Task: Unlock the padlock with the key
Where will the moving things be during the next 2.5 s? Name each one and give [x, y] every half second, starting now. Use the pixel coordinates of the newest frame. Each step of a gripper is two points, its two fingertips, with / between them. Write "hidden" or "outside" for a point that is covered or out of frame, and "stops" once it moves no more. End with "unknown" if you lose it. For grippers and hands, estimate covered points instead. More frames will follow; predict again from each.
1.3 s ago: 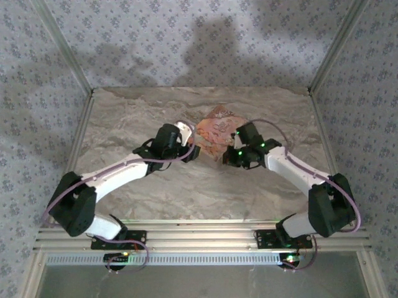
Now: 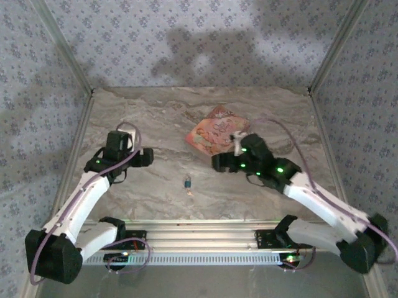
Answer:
robot's left gripper: [126, 154]/[149, 153] [115, 151]/[138, 151] [113, 153]/[135, 152] [115, 146]/[136, 145] [114, 142]/[134, 141] [114, 142]/[134, 141]
robot's right gripper: [213, 159]/[230, 156] [274, 153]/[297, 160] [278, 148]/[299, 156] [271, 147]/[292, 151] [269, 139]/[291, 141] [269, 139]/[291, 142]

